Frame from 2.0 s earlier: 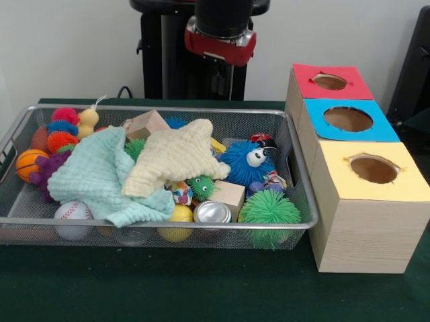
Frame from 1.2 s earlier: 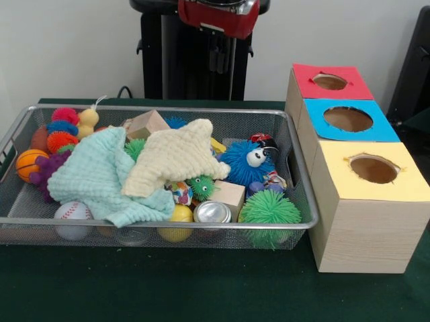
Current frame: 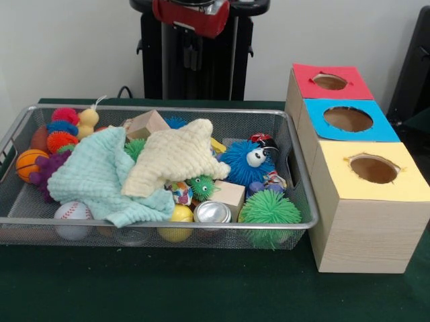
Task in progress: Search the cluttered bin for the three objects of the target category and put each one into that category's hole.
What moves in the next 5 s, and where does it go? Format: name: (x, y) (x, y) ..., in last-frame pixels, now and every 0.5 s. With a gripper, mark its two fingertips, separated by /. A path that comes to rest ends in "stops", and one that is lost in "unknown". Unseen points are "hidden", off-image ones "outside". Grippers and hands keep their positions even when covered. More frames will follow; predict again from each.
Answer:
cream cloth: (175, 157) (175, 157) (175, 157) (175, 157) (175, 157) (175, 157) (175, 157) (175, 157) (175, 157) (174, 157) (166, 157)
gripper: (187, 66)/(187, 66) (189, 85)/(189, 85) (205, 124)/(205, 124) (206, 148)/(206, 148) (203, 151)/(203, 151) (185, 141)/(185, 141) (131, 145)/(131, 145) (146, 149)/(146, 149) (181, 156)/(181, 156) (169, 160)/(169, 160) (166, 167)/(140, 160)

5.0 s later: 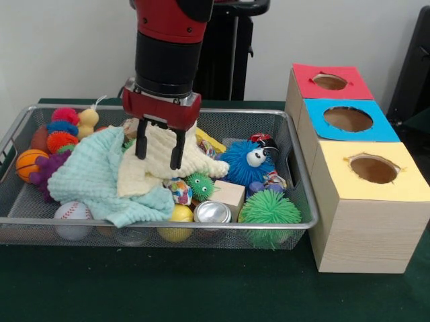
cream cloth: (166, 157) (169, 158) (177, 160) (185, 161) (190, 156) (201, 135) (205, 106) (220, 89) (238, 100) (252, 103) (250, 133)
mint green cloth: (107, 178) (107, 178) (109, 178) (112, 178) (115, 178) stops
gripper: (166, 167)/(141, 160) (175, 169)/(149, 162) (181, 174)/(156, 168) (198, 177)/(198, 177) (201, 169)/(201, 169) (201, 139)/(201, 139) (199, 75)/(199, 75) (209, 59)/(209, 59) (229, 69)/(229, 69) (245, 74)/(245, 74) (256, 79)/(254, 78)

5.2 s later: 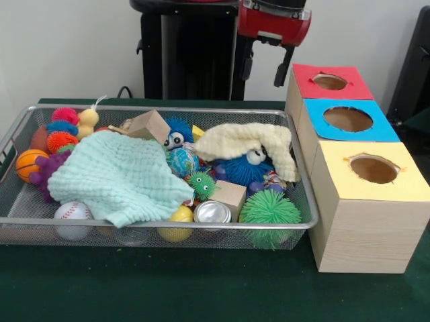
gripper: (268, 84)/(246, 79) (264, 85)/(240, 80) (229, 91)/(205, 85) (215, 117)/(193, 111) (206, 150)/(183, 144) (198, 163)/(174, 157) (158, 174)/(135, 167) (110, 171)/(88, 163) (68, 157)/(49, 148) (70, 154)/(50, 146) (91, 167)/(68, 159)

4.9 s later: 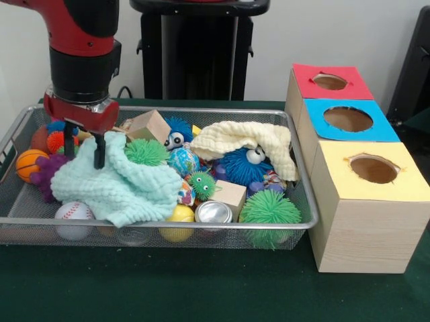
mint green cloth: (114, 181) (116, 181) (116, 181) (120, 179) (137, 150) (153, 122) (175, 104) (187, 89) (189, 85) (192, 83) (202, 84)
gripper: (90, 166)/(68, 158) (85, 167)/(74, 163) (80, 170)/(80, 170) (93, 143)/(93, 143) (119, 88)/(119, 88) (147, 44)/(147, 44) (175, 29)/(175, 29) (184, 19)/(184, 19) (186, 12)/(186, 12) (189, 12)/(189, 12) (204, 12)/(204, 12)

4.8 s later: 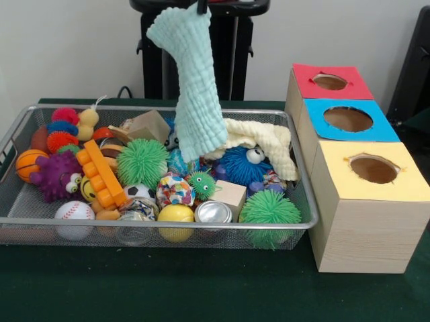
mint green cloth: (195, 83) (213, 84) (225, 94) (231, 104) (231, 108) (229, 123) (229, 128) stops
gripper: (198, 12)/(198, 12) (225, 19)/(225, 19) (233, 32)/(233, 32) (238, 45)/(238, 45) (233, 45)/(233, 45) (230, 49)/(208, 43) (207, 59)/(185, 52) (180, 75)/(160, 69) (174, 91)/(154, 84) (171, 109)/(150, 102) (174, 116)/(153, 109)

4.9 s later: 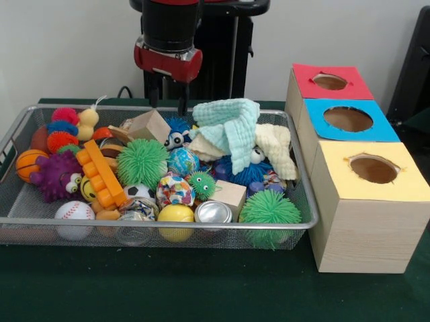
gripper: (174, 115)/(153, 109) (171, 116)/(150, 109) (168, 113)/(147, 107) (168, 115)/(147, 108) (168, 121)/(148, 114) (160, 138)/(140, 130) (154, 155)/(133, 148) (150, 160)/(128, 152) (151, 180)/(129, 172) (148, 199)/(125, 192) (149, 204)/(126, 196)

